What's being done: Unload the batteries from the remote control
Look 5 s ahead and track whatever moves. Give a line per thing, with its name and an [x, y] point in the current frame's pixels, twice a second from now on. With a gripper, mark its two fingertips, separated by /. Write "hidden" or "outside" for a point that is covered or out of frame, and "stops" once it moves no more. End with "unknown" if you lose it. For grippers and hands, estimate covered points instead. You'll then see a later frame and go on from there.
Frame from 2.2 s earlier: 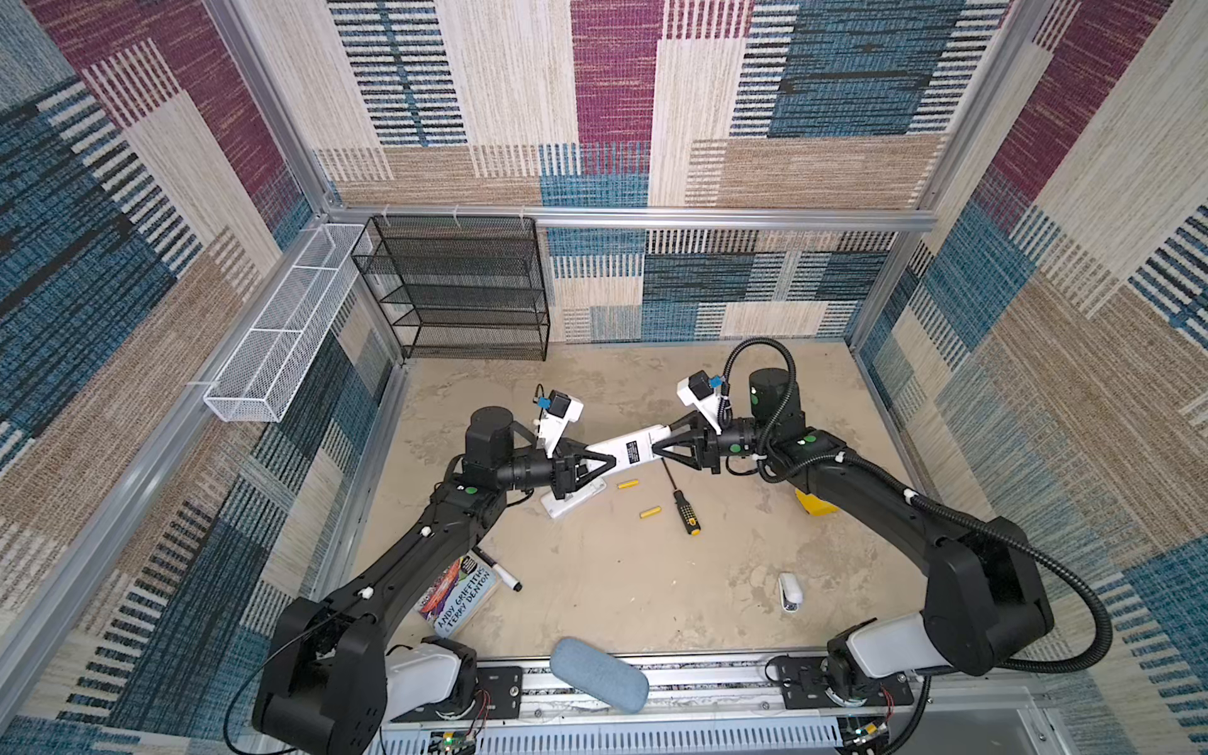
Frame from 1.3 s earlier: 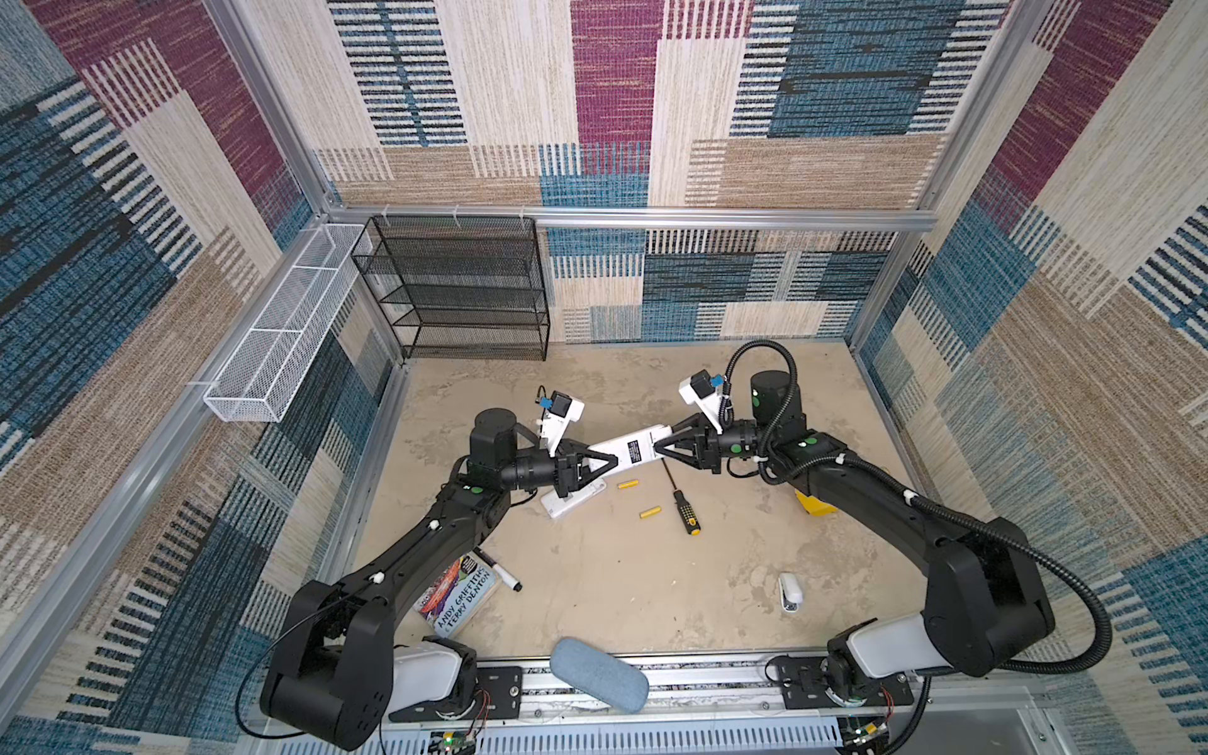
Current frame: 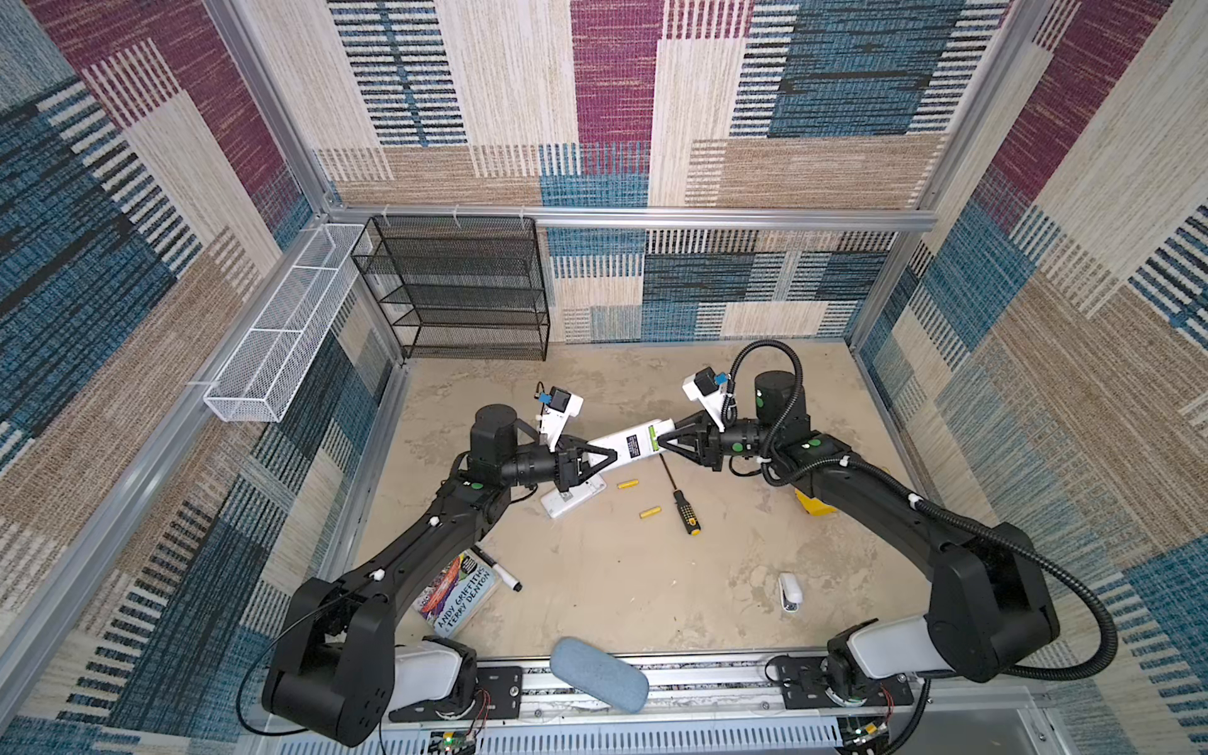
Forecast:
white battery cover: [662, 434] [664, 434] [666, 432] [666, 432] [664, 429] [662, 425] [662, 426] [661, 430] [671, 444] [689, 464] [699, 476]
robot's right gripper: [659, 441]/[661, 433] [660, 439]/[663, 434] [662, 438]/[664, 432] [660, 440]/[662, 435] [661, 437]/[663, 431] [659, 430]/[661, 426] [662, 429]/[663, 425] [662, 426]/[662, 425] [664, 431]/[664, 430] [696, 464]/[697, 464] [695, 473]/[696, 472]

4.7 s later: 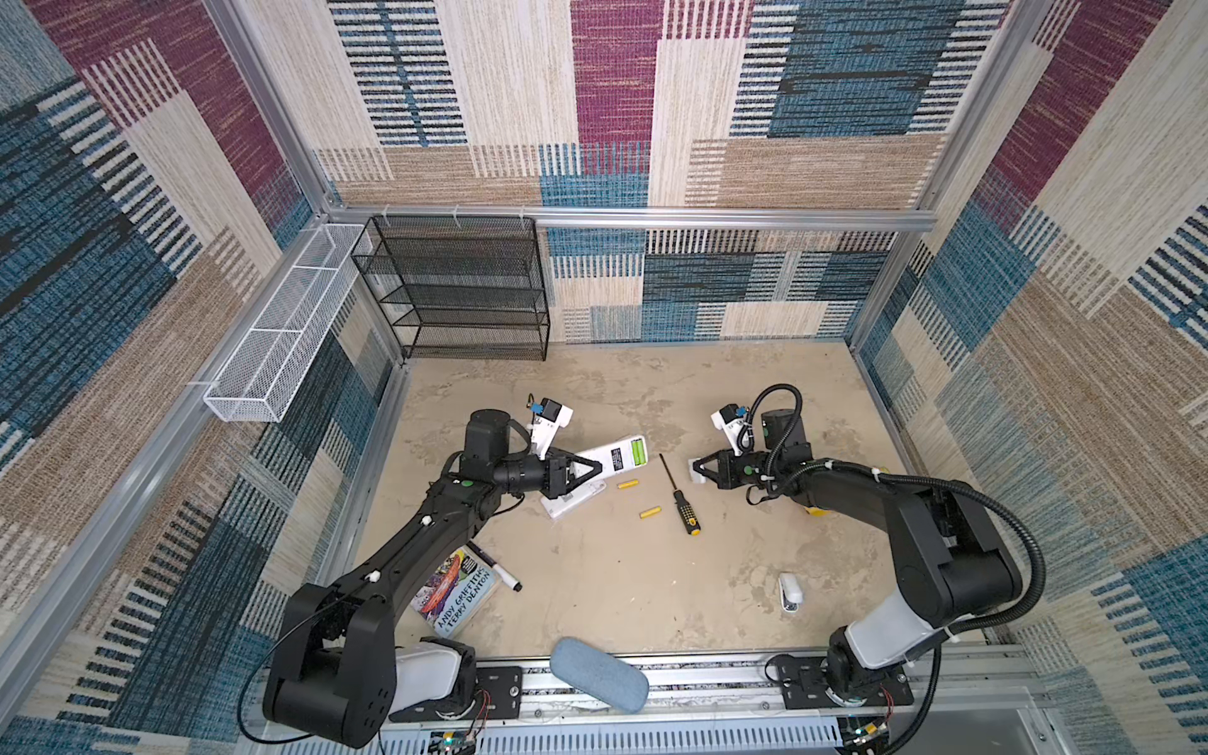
robot's right gripper: [695, 466]/[696, 465] [697, 474]/[698, 474] [700, 474]/[710, 474] [706, 445]/[728, 437] [669, 469]/[684, 430] [631, 503]/[631, 457] [616, 497]/[614, 453] [612, 487]/[611, 455] stops

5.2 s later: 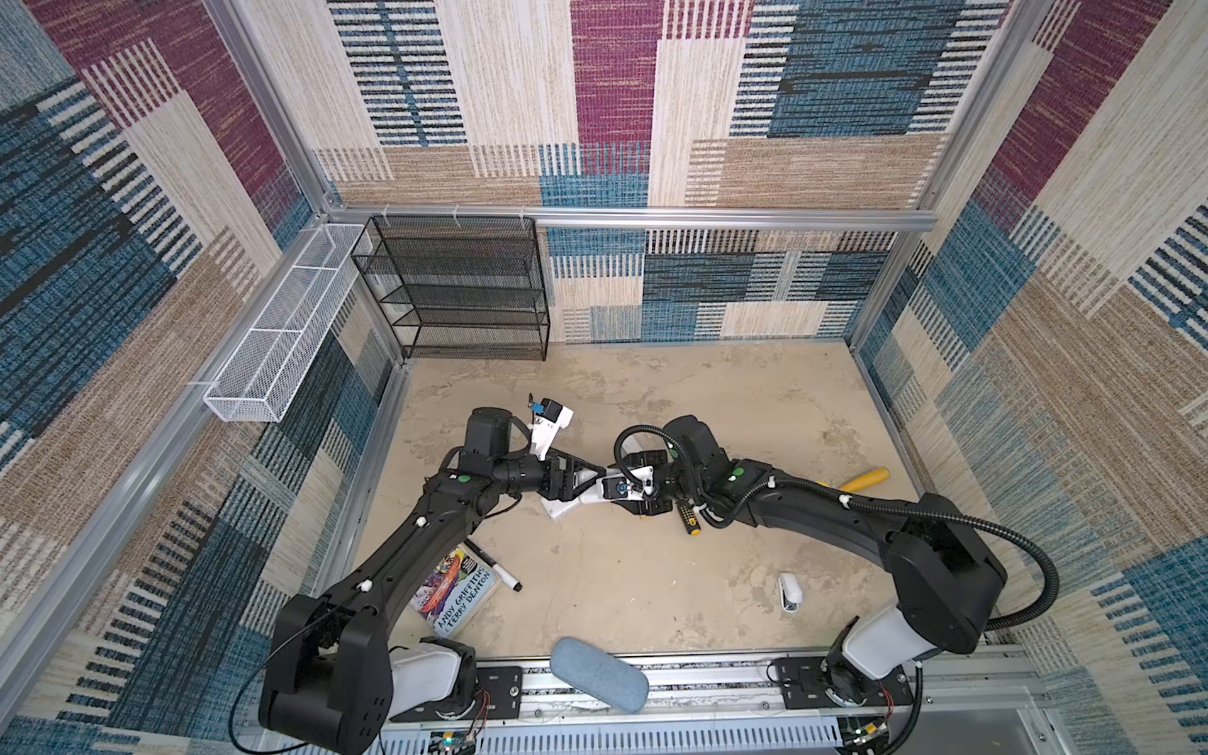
white remote control with green batteries: [613, 485] [620, 512] [618, 530] [611, 530] [604, 527] stops
robot's left gripper: [584, 463]/[604, 473] [515, 446]/[562, 452] [498, 458]/[547, 457] [498, 448]/[546, 449] [500, 449]/[548, 454] [503, 450]/[551, 455] [505, 450]/[552, 456] [507, 447]/[554, 453] [507, 443]/[554, 446] [517, 452]/[562, 453] [525, 457]/[569, 455]
robot's right gripper: [613, 499]/[610, 469] [621, 529]/[619, 501] [617, 550]/[618, 524] [610, 550]/[612, 525] [604, 545]/[605, 521] [599, 542]/[601, 517] [599, 541]/[600, 513] [611, 547]/[615, 503] [615, 489]/[636, 445] [677, 435]/[720, 422] [675, 500]/[702, 490]

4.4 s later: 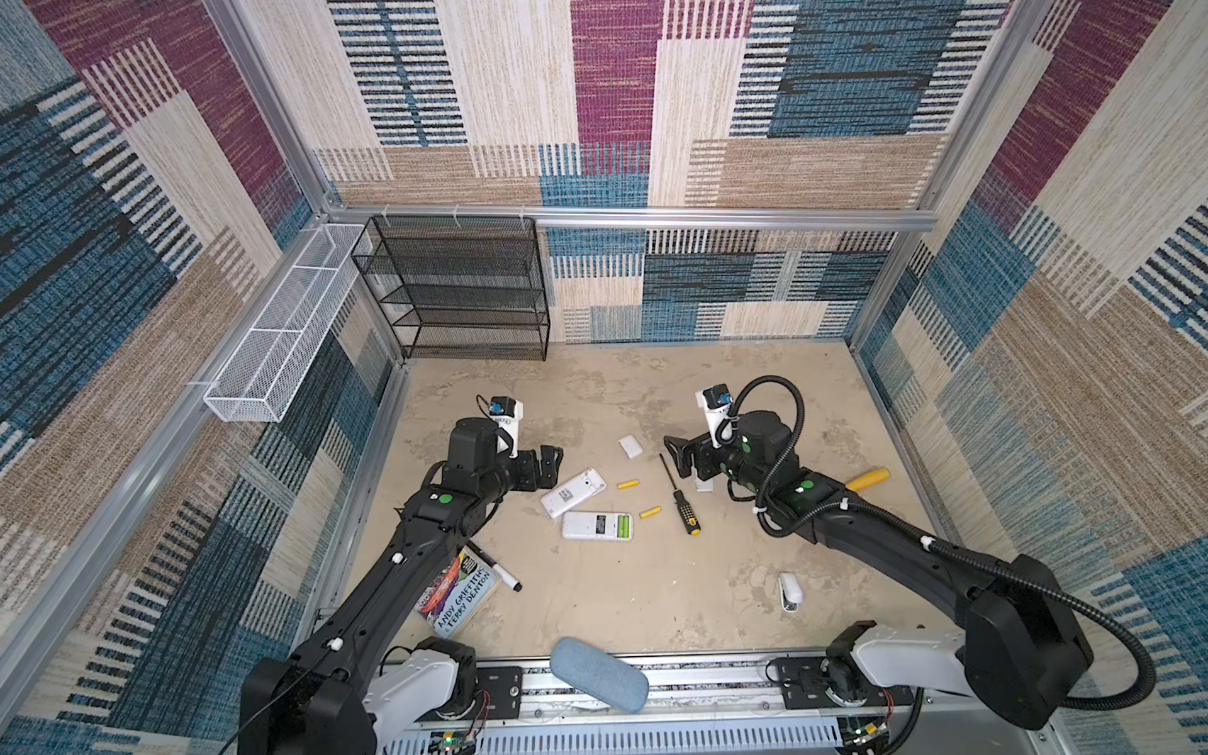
black and yellow screwdriver: [681, 498] [681, 498] [680, 498] [678, 495] [669, 473] [657, 447] [655, 446] [652, 438] [645, 436] [622, 436] [614, 425]
robot's left gripper: [516, 451]/[561, 452] [525, 457]/[569, 455] [527, 456]/[570, 454] [528, 456]/[572, 452] [537, 460]/[577, 455] [584, 445]/[615, 439] [615, 410]/[635, 405] [632, 405]/[637, 403] [634, 402]/[635, 401] [599, 407]/[600, 405] [582, 394]/[583, 393]
robot's right gripper: [667, 438]/[709, 420] [680, 485]/[709, 476] [677, 518]/[697, 512] [682, 514]/[690, 511] [678, 492]/[688, 488] [666, 469]/[675, 463] [661, 471]/[670, 464] [659, 465]/[668, 459] [658, 465]/[667, 457] [661, 443]/[689, 413] [647, 457]/[662, 432]

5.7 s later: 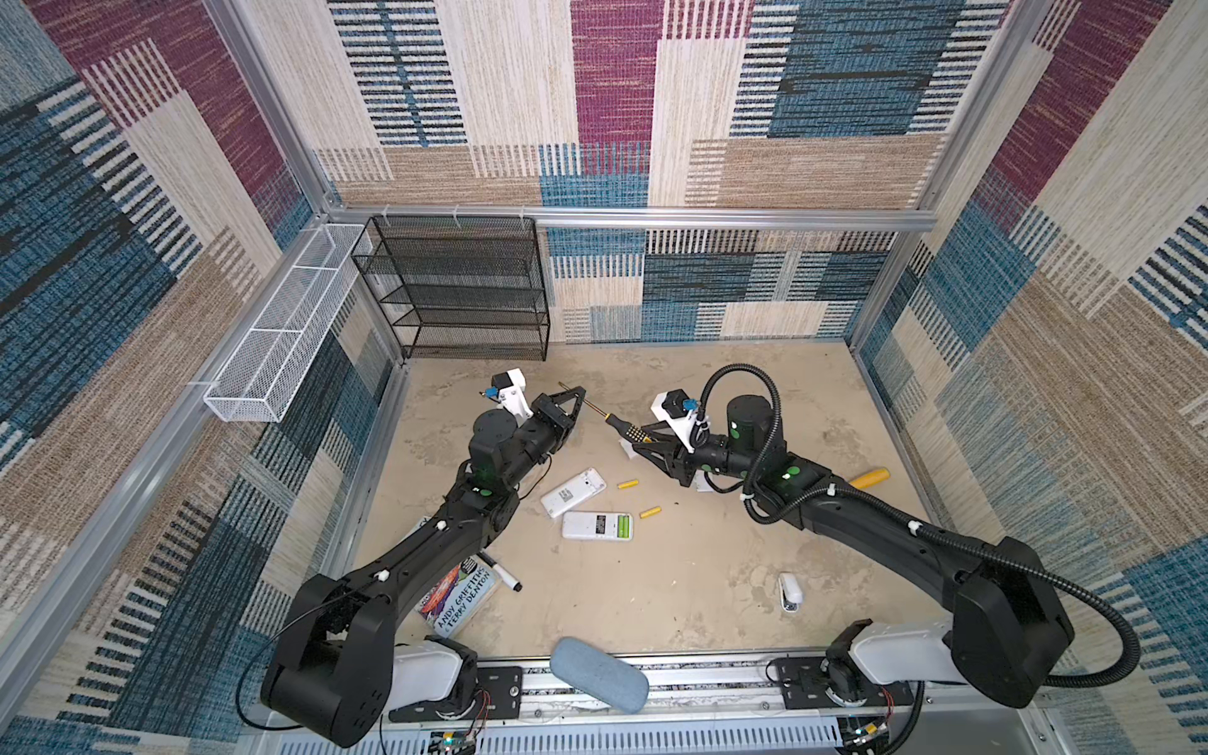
black and yellow screwdriver: [613, 421] [613, 421] [613, 422] [614, 424] [624, 426] [646, 428] [652, 431] [655, 432] [658, 431] stops
robot's left gripper: [582, 391]/[583, 390] [582, 393]/[582, 391] [582, 395]/[582, 393] [582, 396]/[582, 394] [573, 412]/[583, 394] [536, 462]/[569, 439] [545, 529]/[588, 508] [557, 549]/[599, 521] [564, 544]/[597, 509] [579, 542]/[609, 506] [580, 544]/[609, 512]
robot's right gripper: [633, 446]/[642, 431] [628, 441]/[635, 429] [626, 448]/[634, 433] [631, 446]/[636, 435] [636, 452]/[641, 441] [659, 450]/[667, 440] [666, 453]/[674, 444] [665, 456]/[674, 448] [670, 453]/[678, 445] [671, 453]/[679, 445] [677, 447]/[686, 439]

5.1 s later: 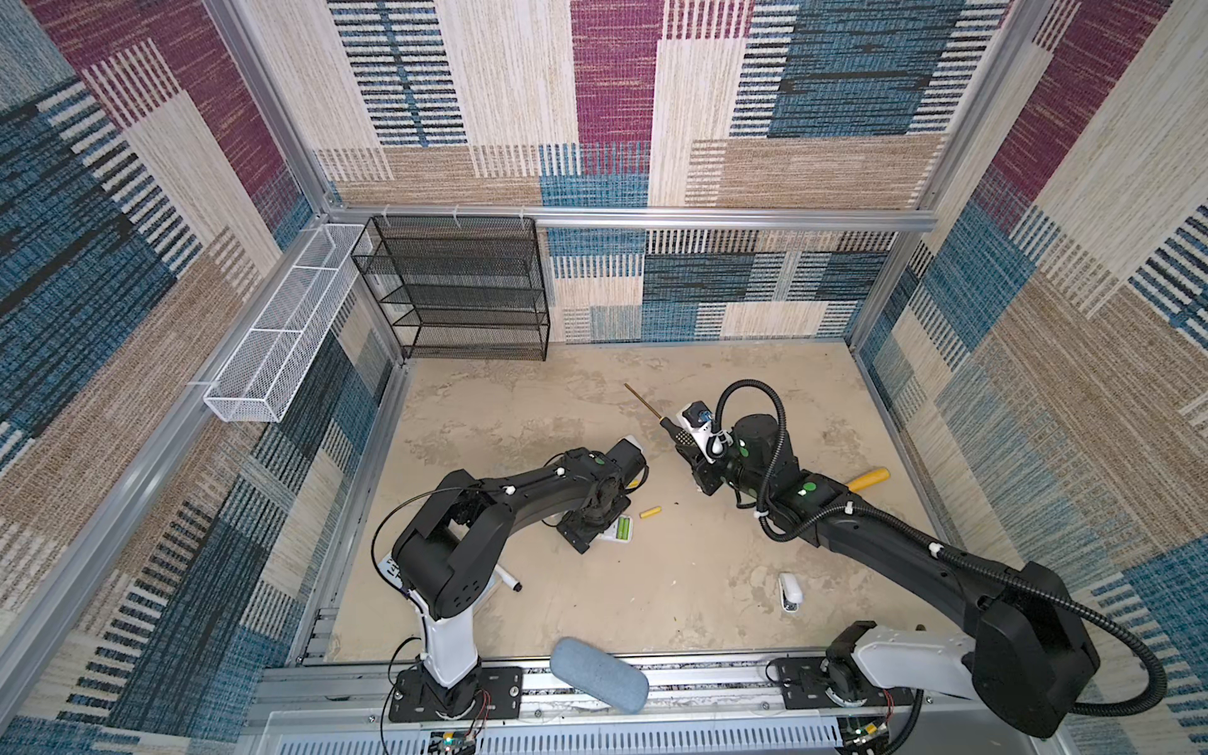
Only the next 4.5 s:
black and yellow screwdriver: [664, 423] [667, 420] [669, 418] [670, 418] [670, 418] [670, 419] [675, 427] [685, 431] [695, 429] [702, 423]
robot's left gripper: [580, 542]/[610, 512] [585, 536]/[617, 524] [592, 533]/[627, 535] [589, 533]/[628, 539] [578, 537]/[618, 548] [566, 531]/[606, 545] [574, 521]/[618, 536] [599, 500]/[636, 518] [603, 505]/[633, 521] [604, 509]/[626, 520]
robot's right gripper: [678, 447]/[687, 438] [679, 447]/[688, 439] [679, 441]/[689, 433] [683, 441]/[692, 433] [683, 443]/[692, 435] [682, 443]/[691, 436] [686, 453]/[695, 445] [696, 455]/[706, 449] [705, 450]/[716, 445] [710, 444]/[721, 439]

